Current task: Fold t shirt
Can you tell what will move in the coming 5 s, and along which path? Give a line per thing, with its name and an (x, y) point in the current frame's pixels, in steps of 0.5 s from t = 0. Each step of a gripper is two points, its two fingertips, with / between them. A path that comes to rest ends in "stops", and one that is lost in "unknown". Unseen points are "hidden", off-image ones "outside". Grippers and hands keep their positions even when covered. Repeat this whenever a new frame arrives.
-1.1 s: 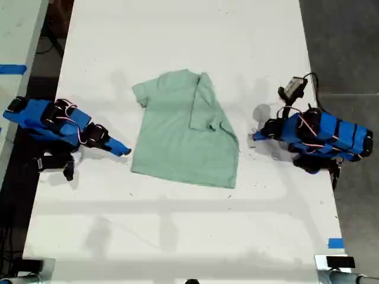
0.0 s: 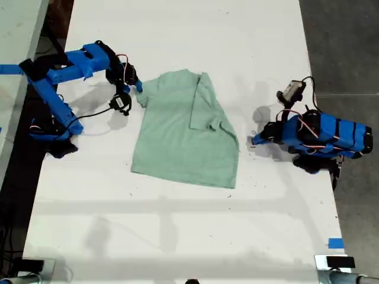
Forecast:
robot's left gripper: (135, 85)/(142, 85) (141, 79)/(143, 79) (141, 85)/(148, 85) (141, 84)/(142, 84) (181, 102)/(187, 102) (150, 64)/(151, 64) (130, 120)/(130, 120) (130, 133)/(134, 130) stops

